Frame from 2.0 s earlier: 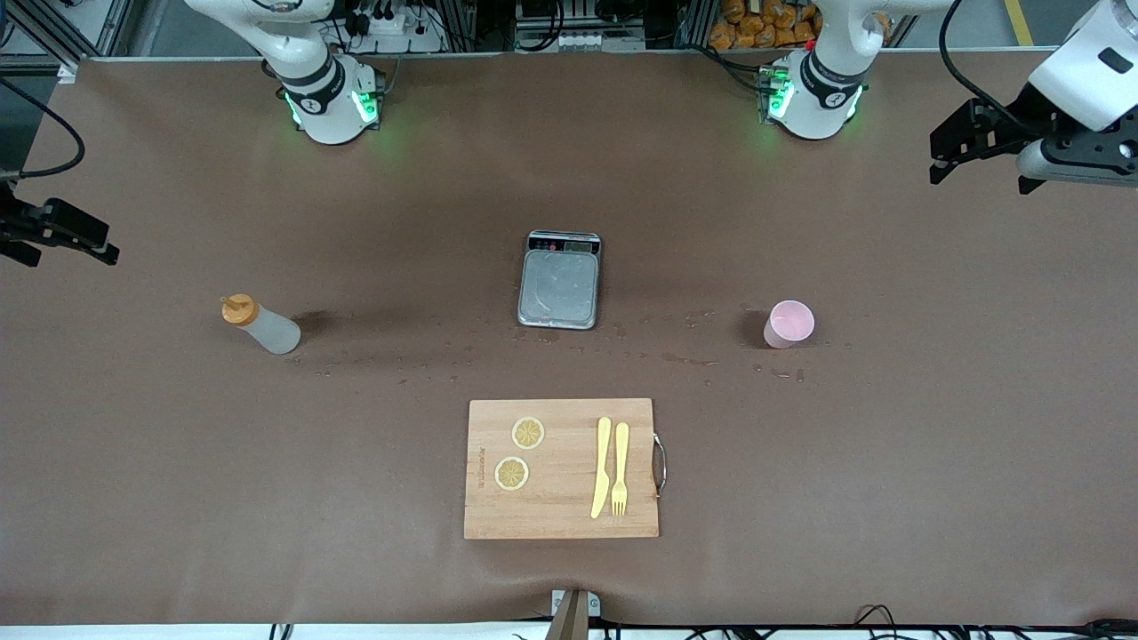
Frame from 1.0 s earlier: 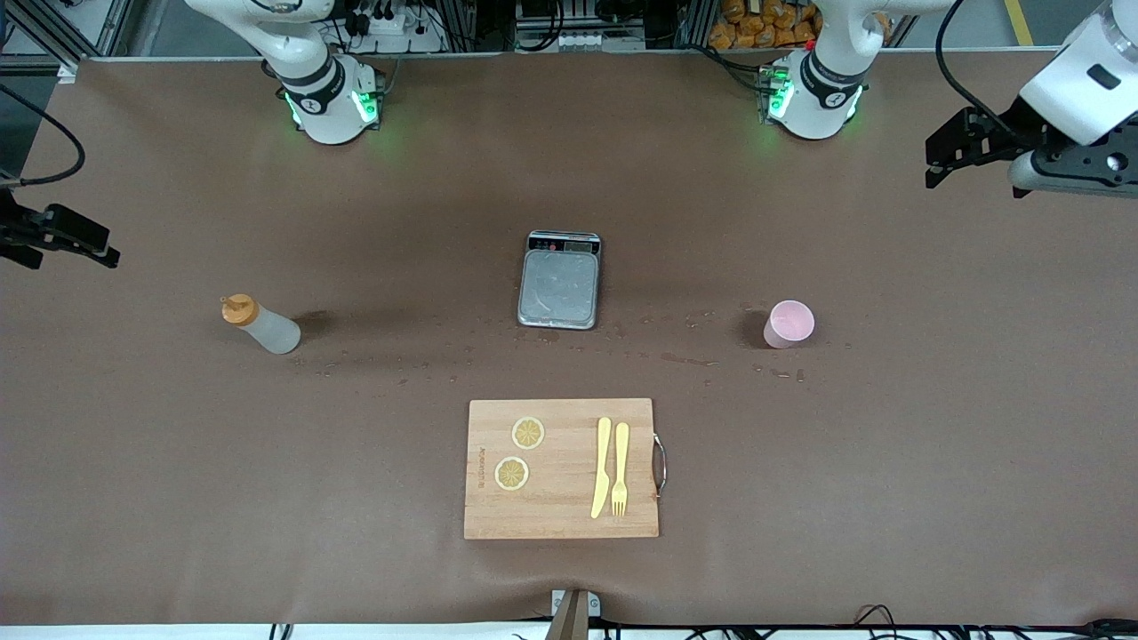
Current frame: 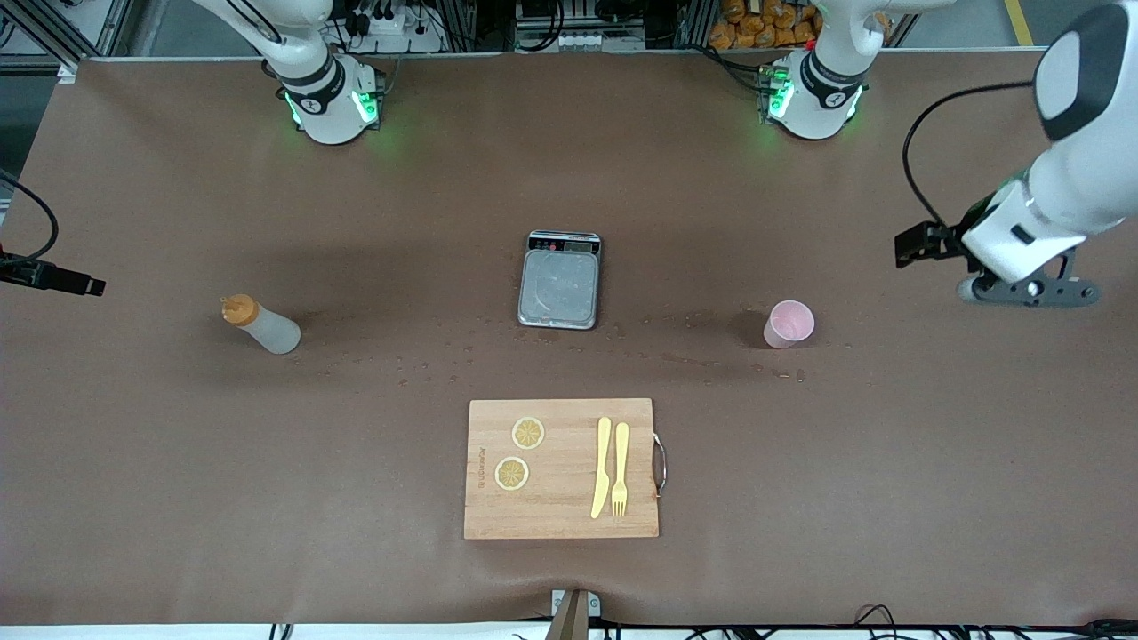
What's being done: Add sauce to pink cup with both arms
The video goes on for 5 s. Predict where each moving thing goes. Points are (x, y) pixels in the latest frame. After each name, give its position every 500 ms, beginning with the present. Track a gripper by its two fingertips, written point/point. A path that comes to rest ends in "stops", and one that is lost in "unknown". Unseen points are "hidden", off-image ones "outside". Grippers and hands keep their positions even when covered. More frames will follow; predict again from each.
robot's left gripper: (902, 259)/(968, 263) (885, 290)/(946, 293) (864, 310)/(922, 314) (853, 319)/(910, 323) (852, 320)/(910, 324) (841, 319)/(896, 323) (808, 329)/(859, 334) (798, 337)/(847, 341) (788, 339)/(835, 341) (786, 333)/(832, 334) (790, 327)/(837, 328)
robot's right gripper: (43, 276)/(100, 288) (108, 281)/(149, 305) (172, 291)/(190, 332) (200, 298)/(205, 344) (229, 302)/(232, 347) (238, 305)/(238, 350) (251, 305)/(253, 349) (264, 305)/(267, 346) (272, 312)/(273, 337) (273, 315)/(274, 335) (271, 326)/(273, 346)

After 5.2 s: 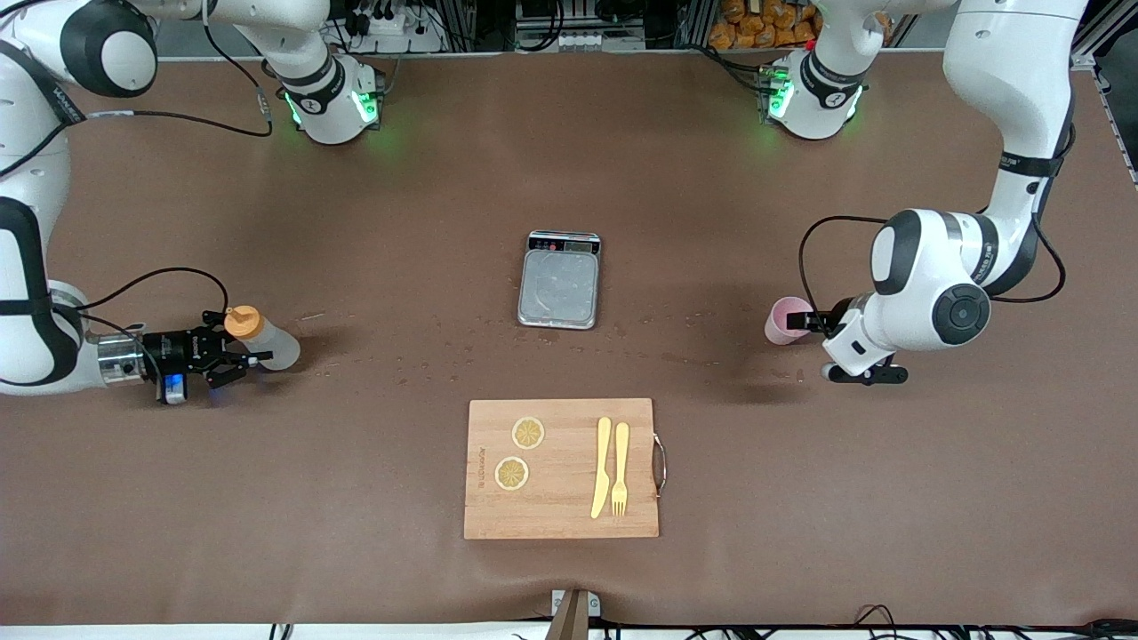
sauce bottle with orange cap: (263, 340) (256, 342) (249, 344) (239, 344) (235, 340) (247, 334) (269, 327) (291, 320) (326, 307) (373, 288) (406, 275)
pink cup: (788, 320) (788, 321) (788, 323) (778, 325) (696, 299) (629, 280) (600, 277) (571, 275) (557, 274) stops
robot's left gripper: (793, 324)/(839, 324) (788, 315)/(829, 316) (799, 320)/(806, 320) (805, 330)/(807, 330) (721, 298)/(723, 298) (594, 257)/(596, 256) (573, 264)/(575, 264) (558, 279)/(586, 272) (594, 294)/(646, 284) (693, 297)/(752, 296) (768, 284)/(832, 291)
robot's right gripper: (269, 331)/(272, 352) (261, 338)/(265, 360) (252, 339)/(257, 361) (241, 338)/(246, 360) (233, 335)/(238, 358) (241, 328)/(248, 352) (246, 321)/(255, 344) (274, 312)/(283, 336) (309, 301)/(317, 327) (348, 282)/(355, 308) (376, 267)/(381, 294)

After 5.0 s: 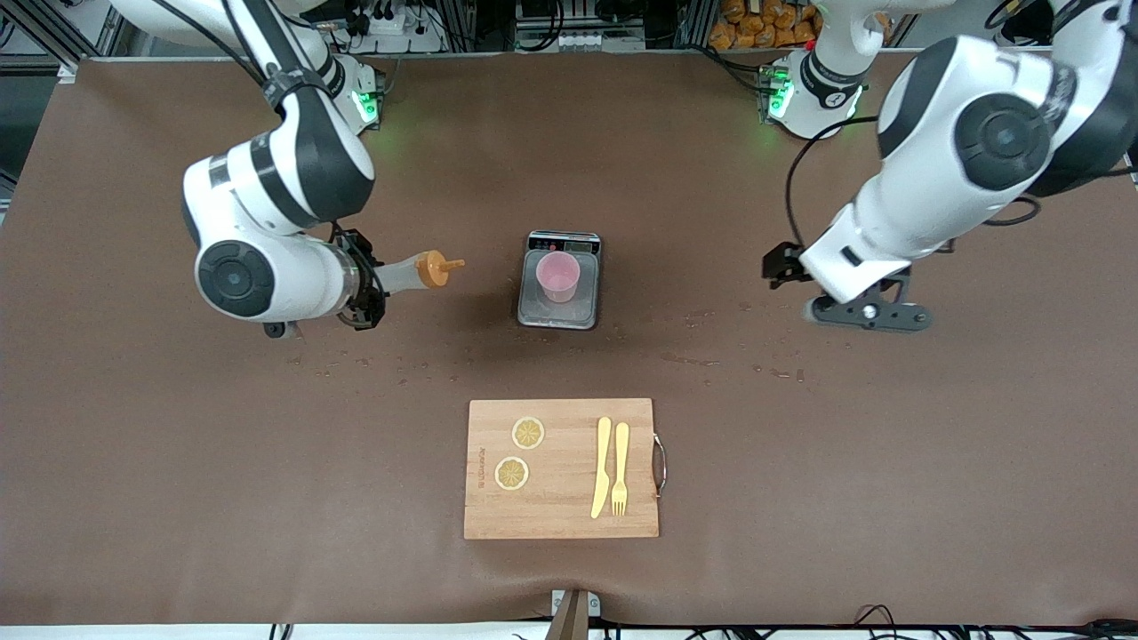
sauce bottle with orange cap: (409, 274) (439, 264) (469, 254) (475, 263) (477, 267) (477, 268) (477, 268) (470, 276) (398, 304) (315, 318) (279, 316)
robot's left gripper: (777, 282)/(842, 289) (887, 248)/(958, 262) (932, 220)/(1008, 232) (949, 203)/(1026, 212) (940, 190)/(1019, 197) stops
robot's right gripper: (378, 266)/(383, 293) (410, 250)/(412, 276) (438, 236)/(439, 261) (434, 244)/(432, 270) (446, 241)/(442, 266) (446, 246)/(442, 268) (446, 246)/(444, 269) (435, 260)/(436, 284) (376, 297)/(382, 321) (300, 310)/(306, 332) (273, 307)/(278, 328)

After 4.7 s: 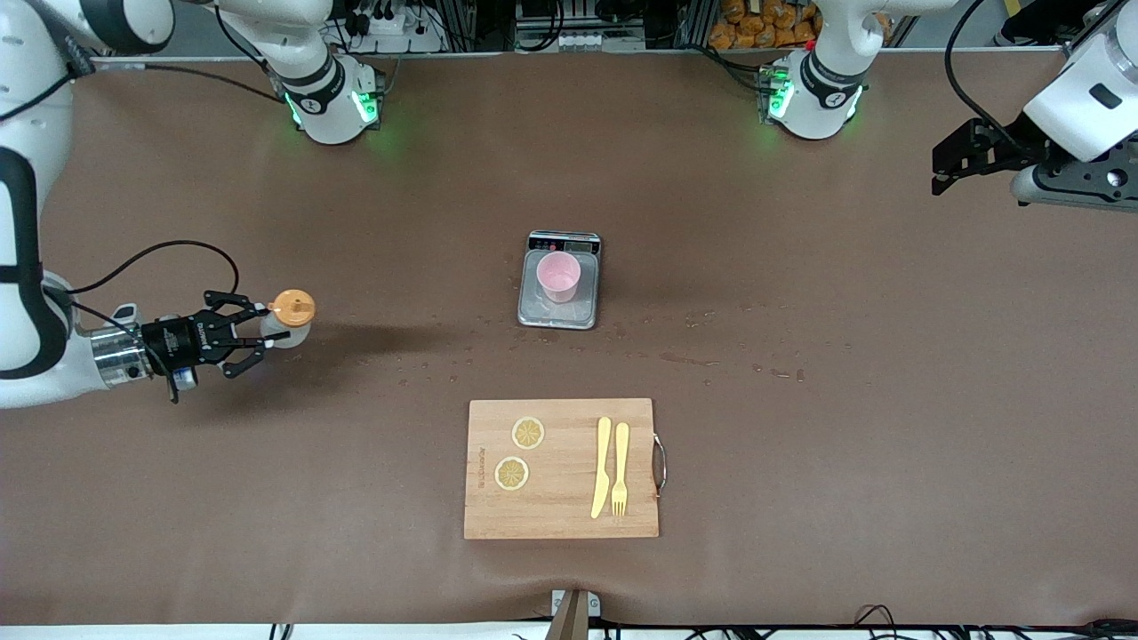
robot's right gripper: (285, 309)/(291, 332) (274, 307)/(278, 327) (279, 306)/(283, 325) (277, 302)/(280, 320) (278, 301)/(281, 319) (279, 301)/(282, 317) (278, 302)/(281, 317) (276, 305)/(279, 321) (274, 305)/(278, 328) (261, 307)/(266, 340) (208, 319)/(217, 359)

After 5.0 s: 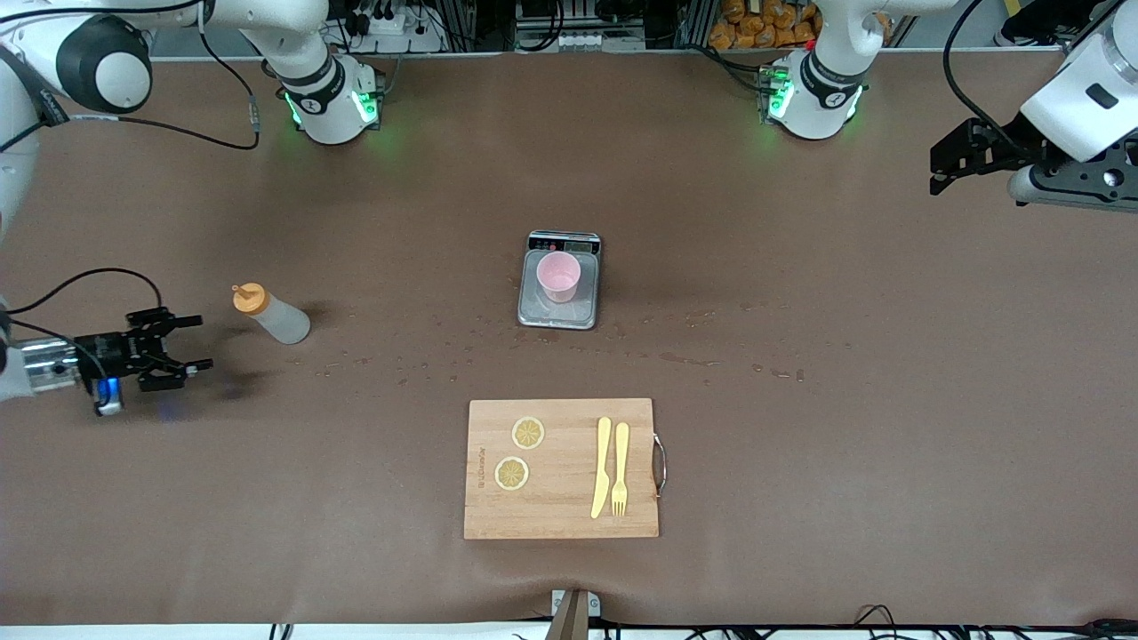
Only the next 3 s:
robot's right gripper: (201, 321)/(211, 361) (155, 327)/(171, 366) (128, 304)/(164, 338) (100, 278)/(160, 291) (32, 257)/(108, 256) (35, 255)/(113, 253) (28, 263)/(110, 261)

